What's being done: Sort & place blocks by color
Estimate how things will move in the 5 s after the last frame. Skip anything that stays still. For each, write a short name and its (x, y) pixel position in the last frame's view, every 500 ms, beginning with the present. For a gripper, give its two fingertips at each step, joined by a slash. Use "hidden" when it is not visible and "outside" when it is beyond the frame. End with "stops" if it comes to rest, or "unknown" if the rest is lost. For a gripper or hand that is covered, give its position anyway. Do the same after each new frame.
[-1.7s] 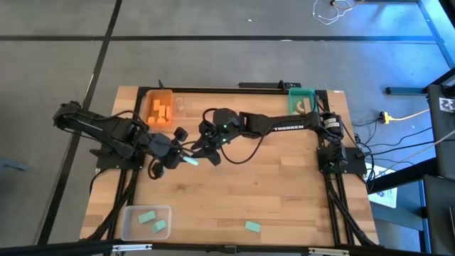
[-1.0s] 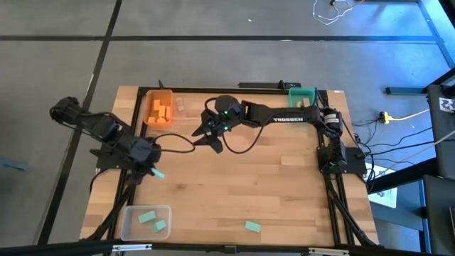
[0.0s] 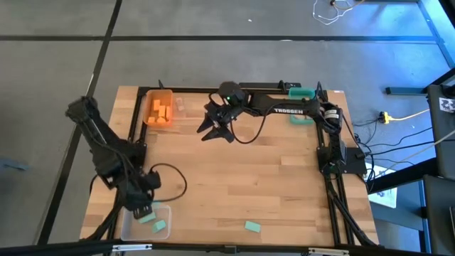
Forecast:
mint green block: (153, 203) hidden hidden hidden (162, 216) stops
robot's left gripper: (150, 200)/(150, 202) (152, 214)/(153, 218) (151, 213)/(153, 218) (154, 192)/(156, 196) (154, 172)/(156, 177) (156, 169)/(157, 174) stops
robot's right gripper: (201, 141)/(197, 133) (202, 137)/(198, 130) (202, 136)/(198, 129) (214, 146)/(213, 141) (258, 171)/(258, 163) (273, 198)/(274, 188) (263, 224)/(261, 213) (255, 230)/(256, 219) (253, 234)/(254, 223) (253, 230)/(254, 220) (252, 226)/(253, 220)

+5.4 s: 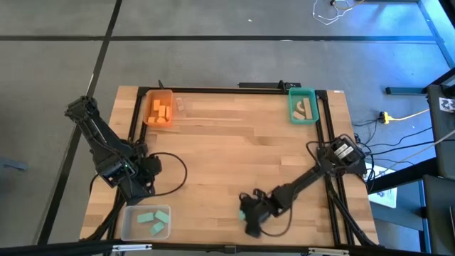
mint green block: (246, 215) (236, 199) (228, 191) (219, 183) (210, 175) (205, 173) (201, 172) (199, 171) stops
robot's left gripper: (158, 168)/(158, 173) (159, 167)/(159, 172) (160, 167)/(159, 172) (160, 169)/(160, 170) (165, 160)/(164, 164) (181, 158)/(180, 162) (191, 166)/(189, 169) (192, 171)/(190, 174) (193, 170)/(191, 173) (194, 170)/(191, 173) (196, 168)/(194, 170)
robot's right gripper: (245, 216)/(247, 210) (236, 205)/(237, 199) (228, 195)/(229, 190) (207, 180)/(207, 175) (206, 178)/(206, 172) (203, 174)/(203, 169) (201, 176)/(201, 171) (199, 175)/(198, 169) stops

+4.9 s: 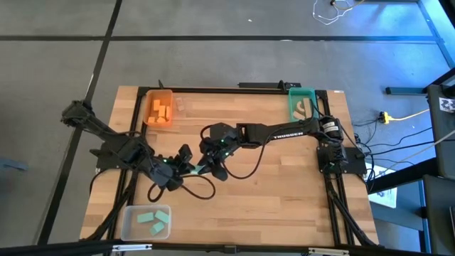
mint green block: (198, 169) (198, 166) (191, 171) (162, 186) (160, 210) (163, 217) stops
robot's left gripper: (195, 168)/(193, 170) (196, 168)/(194, 169) (189, 168)/(188, 170) (159, 182)/(158, 184) (144, 208)/(143, 210) (155, 210)/(153, 215) (154, 198)/(152, 204) (157, 152)/(160, 157) (162, 119)/(166, 121) (182, 102)/(186, 103) (191, 101)/(195, 102)
robot's right gripper: (198, 174)/(196, 169) (198, 174)/(197, 168) (197, 171)/(196, 163) (198, 163)/(196, 155) (197, 161)/(195, 152) (197, 161)/(195, 152) (196, 159)/(195, 150) (189, 121)/(191, 116) (200, 101)/(202, 96) (216, 93)/(218, 88) (225, 87)/(227, 81)

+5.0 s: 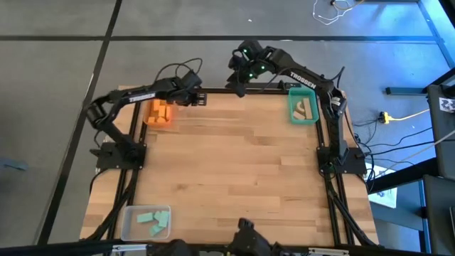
robot's left gripper: (192, 101)/(196, 101) (182, 105)/(187, 106) (181, 105)/(185, 107) (178, 106)/(182, 109) (180, 105)/(184, 108) (185, 96)/(189, 98) (185, 100)/(189, 101) (184, 98)/(188, 99) (183, 97)/(187, 98) (185, 99)/(187, 99) (190, 100)/(190, 101)

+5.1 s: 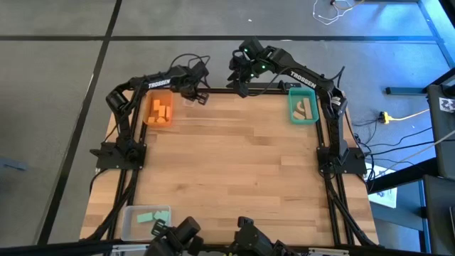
robot's left gripper: (192, 98)/(192, 98) (196, 95)/(196, 95) (195, 95)/(198, 96) (191, 94)/(195, 95) (192, 101)/(196, 102) (195, 99)/(199, 100) (195, 100)/(199, 100) (195, 101)/(199, 101) (195, 103)/(197, 104) (197, 102)/(198, 102) (206, 100)/(207, 100)
robot's right gripper: (226, 87)/(228, 80) (231, 92)/(232, 85) (230, 91)/(232, 85) (230, 91)/(232, 85) (230, 91)/(232, 85) (230, 91)/(232, 85) (230, 91)/(232, 85) (230, 91)/(231, 85) (230, 91)/(231, 85) (232, 89)/(233, 83) (247, 86)/(248, 80)

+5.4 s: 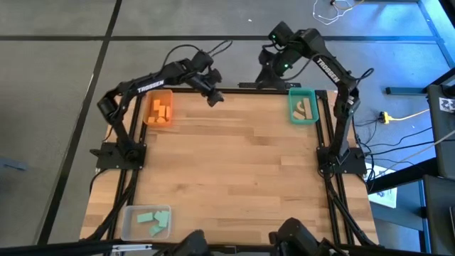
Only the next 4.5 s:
robot's left gripper: (222, 99)/(223, 100) (231, 108)/(231, 109) (233, 109)/(232, 110) (234, 107)/(233, 108) (234, 107)/(234, 107) (235, 106)/(234, 107) (234, 99)/(233, 101) (235, 101)/(234, 103) stops
robot's right gripper: (257, 89)/(255, 84) (249, 98)/(246, 92) (241, 107)/(237, 100) (238, 116)/(234, 109) (235, 116)/(231, 110) (234, 114)/(233, 112) (237, 110)/(236, 107) stops

